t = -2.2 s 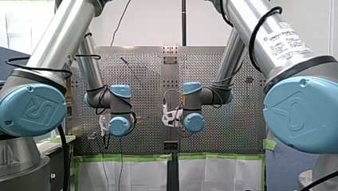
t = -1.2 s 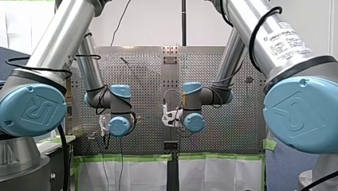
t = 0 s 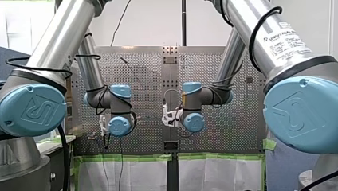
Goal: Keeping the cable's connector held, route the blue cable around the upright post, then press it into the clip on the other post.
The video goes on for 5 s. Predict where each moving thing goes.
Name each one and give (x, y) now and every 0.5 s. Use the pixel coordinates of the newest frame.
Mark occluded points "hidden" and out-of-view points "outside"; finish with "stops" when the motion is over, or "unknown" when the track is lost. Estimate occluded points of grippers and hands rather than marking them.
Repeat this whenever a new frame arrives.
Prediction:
blue cable: (121, 156) (121, 157) (120, 158) (119, 159) (119, 159) (118, 157) (117, 150) (117, 141) (116, 132) (115, 125) (112, 121)
robot's left gripper: (133, 117) (133, 117) (131, 124) (131, 124) (131, 124) (131, 119) (126, 108) (125, 90) (123, 72) (121, 50) (118, 41)
robot's right gripper: (181, 113) (181, 113) (181, 113) (182, 114) (184, 131) (182, 126) (173, 103) (168, 79) (167, 64) (167, 63) (164, 52)

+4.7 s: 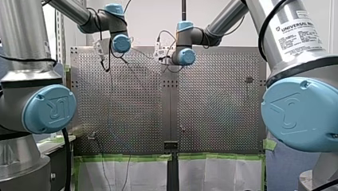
blue cable: (114, 122) (111, 120) (108, 120) (105, 122) (102, 124) (106, 124) (111, 124) (116, 124) (118, 125) (119, 125) (122, 125)
robot's left gripper: (119, 42) (116, 45) (113, 51) (109, 49) (112, 57) (113, 63) (116, 71) (117, 71) (118, 73) (120, 74) (120, 76)
robot's right gripper: (166, 58) (164, 46) (164, 46) (164, 49) (165, 54) (166, 63) (164, 75) (164, 87) (165, 95) (167, 107) (168, 119)

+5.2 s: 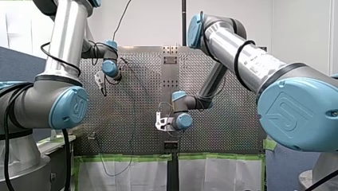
blue cable: (124, 125) (123, 124) (123, 123) (123, 119) (124, 115) stops
robot's right gripper: (168, 126) (170, 140) (175, 159) (182, 169) (192, 166) (198, 153) (203, 144) (207, 138) (208, 133) stops

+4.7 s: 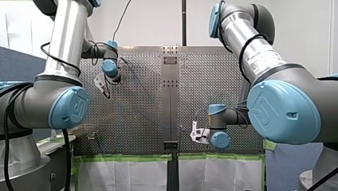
robot's left gripper: (118, 78) (114, 77) (114, 72) (117, 70) (116, 70) (116, 68) (114, 59) (112, 53) (114, 49) (116, 52) (114, 53)

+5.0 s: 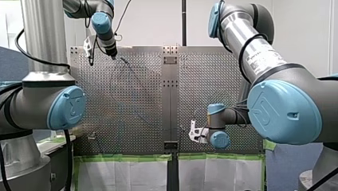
robot's left gripper: (114, 53) (115, 53) (124, 54) (135, 52) (146, 61) (142, 70) (138, 75) (135, 74) (131, 75) (132, 82) (133, 89)

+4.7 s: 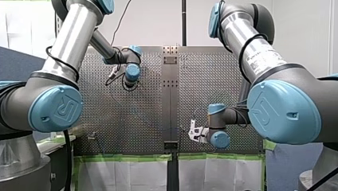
robot's left gripper: (132, 84) (133, 93) (133, 103) (135, 111) (140, 115) (146, 119) (155, 125) (166, 130) (174, 129) (180, 128) (181, 128)

